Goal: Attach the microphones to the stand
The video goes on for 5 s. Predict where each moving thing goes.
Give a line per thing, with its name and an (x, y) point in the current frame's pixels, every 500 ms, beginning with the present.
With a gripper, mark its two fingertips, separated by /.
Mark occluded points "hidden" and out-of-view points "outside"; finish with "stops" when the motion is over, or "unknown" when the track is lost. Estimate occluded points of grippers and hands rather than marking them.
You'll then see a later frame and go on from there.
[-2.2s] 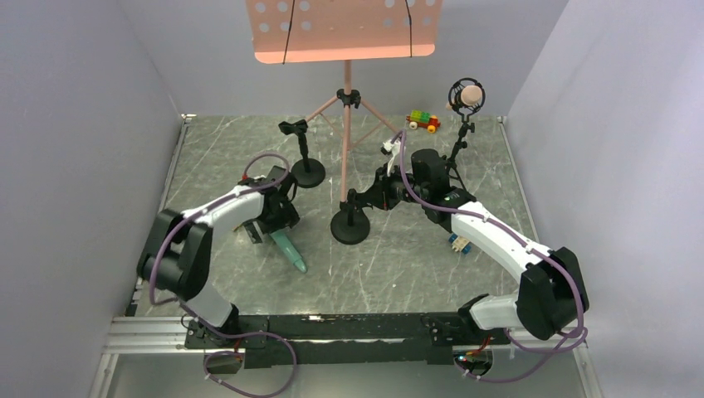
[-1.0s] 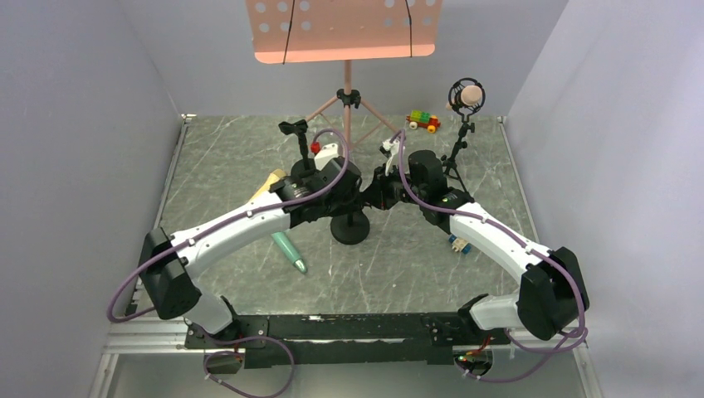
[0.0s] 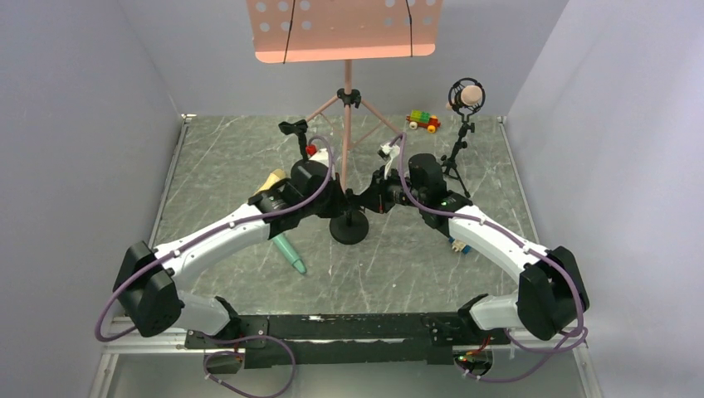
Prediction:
green microphone: (282, 243) (282, 243) (282, 243) (282, 243) (282, 243) (282, 243) (282, 243) (282, 243) (281, 244) (287, 233) (308, 189)
robot's left gripper: (347, 205)/(347, 205) (347, 204)/(347, 204) (348, 202)/(348, 202) (348, 202)/(348, 202) (348, 202)/(348, 202) (347, 199)/(351, 200) (312, 178)/(336, 183) (261, 246)/(291, 233) (261, 234)/(283, 221) (267, 234)/(276, 228) (300, 182)/(311, 180)
robot's right gripper: (356, 200)/(358, 198) (355, 199)/(357, 198) (356, 198)/(358, 197) (357, 197)/(358, 196) (357, 197)/(358, 196) (357, 195)/(358, 194) (356, 209)/(368, 199) (364, 204)/(379, 189) (369, 205)/(385, 191) (373, 205)/(388, 191) (376, 204)/(391, 190)

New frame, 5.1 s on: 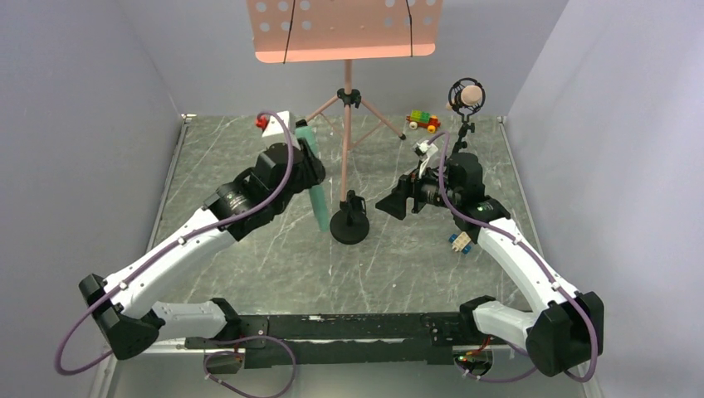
green microphone: (313, 178) (339, 154) (344, 157) (349, 161) (353, 171) (355, 178) (356, 183) (357, 187) (358, 196) (359, 203) hidden
robot's left gripper: (306, 164)/(319, 162) (339, 133)/(352, 133) (344, 131)/(357, 130) (343, 146)/(355, 145) (342, 154)/(354, 153) (350, 153)/(362, 152) (348, 164)/(360, 164) (351, 173)/(364, 173) (354, 185)/(366, 186) (356, 193)/(368, 194) (346, 195)/(376, 199)

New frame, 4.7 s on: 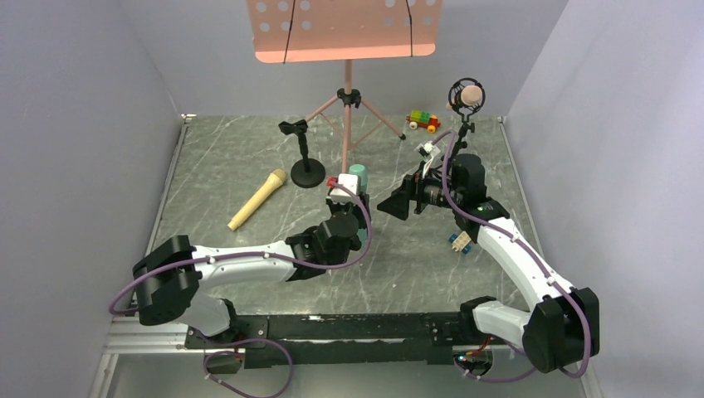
robot's left gripper: (355, 194)/(367, 195) (344, 193)/(378, 197) (335, 180)/(367, 183) (347, 187)/(371, 189) (351, 187)/(366, 188) (353, 190)/(368, 192) (343, 181)/(376, 185) (260, 184)/(293, 186) (245, 239)/(273, 236) (242, 245)/(269, 238) (243, 245)/(270, 238)
robot's right gripper: (378, 205)/(391, 193) (379, 205)/(392, 193) (382, 208)/(393, 193) (383, 209)/(394, 193) (384, 208)/(395, 192) (384, 209)/(394, 193) (385, 218)/(393, 198) (382, 220)/(390, 189) (367, 218)/(385, 195) (346, 217)/(371, 200) (343, 218)/(372, 203)

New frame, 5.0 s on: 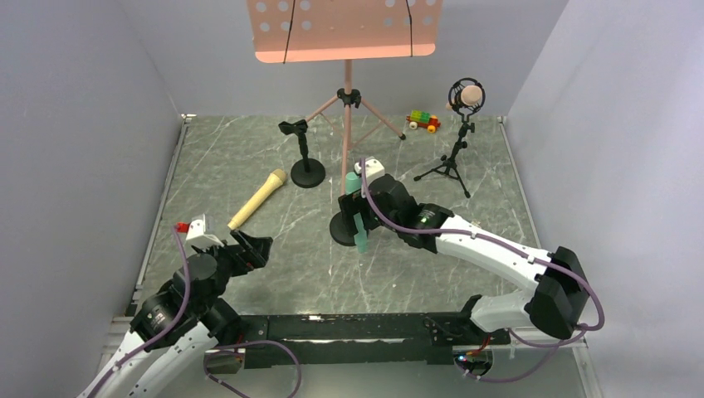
green microphone: (357, 210) (359, 210) (383, 203) (428, 195) (470, 187) (500, 173) (513, 152) (510, 145) (512, 150) stops
black round-base microphone stand: (350, 219) (351, 219) (376, 215) (418, 209) (457, 204) (483, 192) (495, 172) (492, 164) stops
robot's left gripper: (243, 245)/(270, 238) (241, 244)/(268, 237) (235, 244)/(262, 236) (233, 240)/(261, 235) (231, 241)/(259, 236) (230, 240)/(259, 236) (231, 240)/(259, 236) (231, 240)/(259, 235) (231, 240)/(260, 236) (232, 238)/(262, 237) (247, 230)/(277, 234)
robot's right gripper: (343, 218)/(371, 203) (348, 214)/(364, 204) (371, 203)/(384, 195) (418, 194)/(431, 188) (460, 185)/(474, 183) (491, 169)/(505, 169) (504, 146)/(517, 146) (499, 138)/(512, 138) (495, 139)/(516, 135) (524, 126)/(558, 120) (452, 168)/(477, 148)

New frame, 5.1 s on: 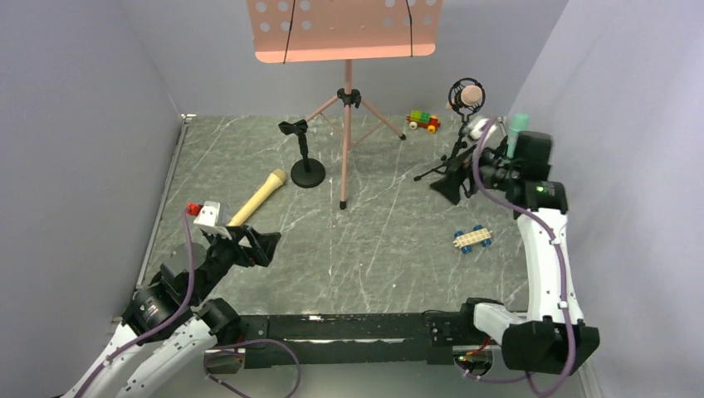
black round-base microphone stand: (305, 157) (305, 157) (305, 157) (305, 157) (305, 157) (305, 157) (303, 155) (305, 158) (306, 164) (321, 192) (350, 226)
robot's left gripper: (249, 227)/(279, 232) (270, 184)/(299, 188) (274, 161)/(294, 140) (278, 141)/(292, 116) (286, 163)/(305, 160) (296, 150)/(315, 156) (300, 134)/(315, 137) (306, 134)/(311, 135) (306, 141)/(312, 143) (309, 161)/(315, 165) (352, 203)/(358, 208)
robot's right gripper: (432, 184)/(452, 161) (416, 227)/(430, 205) stops

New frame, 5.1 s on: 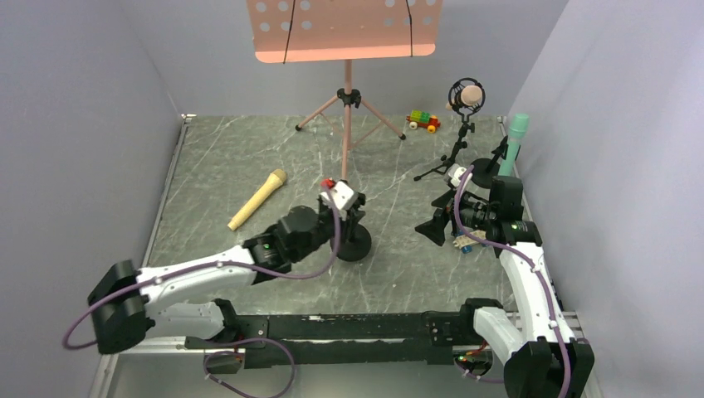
black round-base microphone stand: (353, 230) (375, 229) stops
robot's left gripper: (358, 206)/(364, 211) (385, 206)/(392, 210) (378, 210)/(398, 218) (373, 205)/(404, 221) (340, 210)/(366, 231) (273, 187)/(302, 202) (266, 205)/(294, 224) (260, 203)/(290, 222) (256, 203)/(286, 219) stops
robot's right gripper: (416, 227)/(431, 203) (416, 227)/(432, 203) (416, 227)/(432, 203) (416, 227)/(432, 203) (414, 233)/(427, 207) (413, 242)/(424, 214) (407, 239)/(417, 209) (400, 217)/(416, 192) (379, 206)/(401, 190) (370, 214)/(395, 196) (366, 215)/(389, 198)

